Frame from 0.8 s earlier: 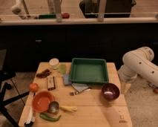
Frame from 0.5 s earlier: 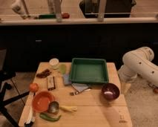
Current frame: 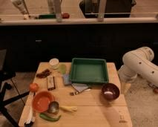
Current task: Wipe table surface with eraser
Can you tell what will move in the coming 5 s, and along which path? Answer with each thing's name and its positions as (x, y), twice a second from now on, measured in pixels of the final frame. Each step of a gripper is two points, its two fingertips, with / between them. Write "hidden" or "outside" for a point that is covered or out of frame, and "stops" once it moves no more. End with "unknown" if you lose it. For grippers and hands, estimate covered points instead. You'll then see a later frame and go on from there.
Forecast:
robot's right gripper: (122, 93)/(117, 75) (122, 93)/(117, 75) (122, 93)/(117, 75) (116, 94)/(111, 76) (109, 95)/(105, 77) (103, 96)/(99, 78) (98, 96)/(94, 78) (92, 97)/(89, 79) (86, 97)/(83, 79) (79, 97)/(77, 79) (72, 98)/(71, 80)

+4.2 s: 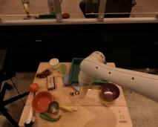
robot's right gripper: (82, 97)/(80, 79) (77, 97)/(75, 80) (71, 97)/(71, 80) (66, 96)/(66, 79) (61, 94)/(62, 78) (58, 92)/(59, 76) (55, 91)/(56, 75) (54, 89)/(55, 75) stops

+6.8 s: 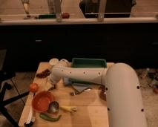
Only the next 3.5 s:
robot's right gripper: (45, 90)/(54, 79) (44, 88)/(56, 78) (43, 87)/(54, 78) (43, 88)/(54, 79) (45, 89)/(54, 81) (48, 86)/(51, 84) (50, 85)/(50, 85) (49, 85)/(50, 85)

